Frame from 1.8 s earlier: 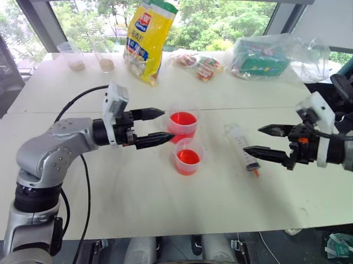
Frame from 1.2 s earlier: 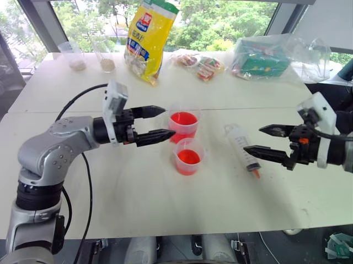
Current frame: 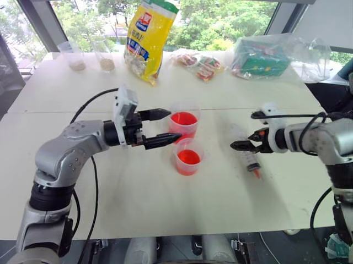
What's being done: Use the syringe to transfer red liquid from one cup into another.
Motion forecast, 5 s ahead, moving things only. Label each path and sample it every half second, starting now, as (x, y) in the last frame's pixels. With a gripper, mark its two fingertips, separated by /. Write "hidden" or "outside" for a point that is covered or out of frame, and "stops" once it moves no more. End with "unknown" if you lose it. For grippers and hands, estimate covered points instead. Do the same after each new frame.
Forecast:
clear plastic syringe: (243, 150) (245, 149) (235, 113) (203, 57) (187, 74) (183, 90) (180, 100) (179, 101) stops
left gripper: (172, 113)/(183, 135) (168, 109)/(181, 131) (166, 100)/(179, 122) (166, 95)/(179, 117) (162, 82)/(174, 102) (167, 77)/(180, 96) (173, 75)/(187, 94) (177, 76)/(187, 90) (179, 78)/(186, 86) (180, 78)/(183, 81) (178, 74)/(182, 77)
right gripper: (248, 138)/(230, 145) (243, 139)/(230, 146) (236, 104)/(221, 110) (207, 47)/(189, 54) (191, 67)/(175, 73) (186, 84)/(172, 91) (184, 93)/(170, 102) (183, 94)/(169, 102) (183, 95)/(168, 104) stops

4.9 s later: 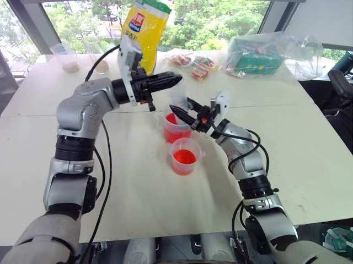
clear plastic syringe: (179, 102) (179, 101) (177, 98) (176, 89) (178, 87) (181, 106) (181, 116) stops
left gripper: (179, 74)/(183, 78) (178, 72)/(182, 75) (174, 69)/(181, 77) (162, 66)/(174, 84) (151, 68)/(165, 87) (154, 68)/(166, 87) (162, 67)/(172, 87) (172, 69)/(179, 84) (180, 76)/(183, 82) (181, 79)/(184, 83) (177, 73)/(183, 84)
right gripper: (184, 96)/(169, 105) (183, 97)/(168, 106) (181, 96)/(167, 104) (180, 87)/(165, 95) (183, 85)/(167, 93) (186, 103)/(170, 114) (186, 112)/(169, 124) (185, 114)/(169, 127) (187, 113)/(170, 124) (186, 110)/(169, 121) (186, 108)/(169, 119)

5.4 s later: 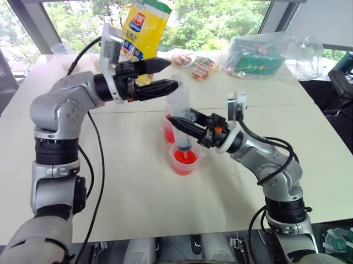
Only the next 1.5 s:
clear plastic syringe: (181, 116) (197, 104) (235, 116) (240, 142)
left gripper: (172, 62)/(181, 84) (160, 72)/(169, 93) (162, 84)/(172, 104) (164, 95)/(174, 116)
right gripper: (186, 107)/(168, 118) (202, 98)/(185, 105) (237, 110)/(223, 113) (243, 135)/(228, 137)

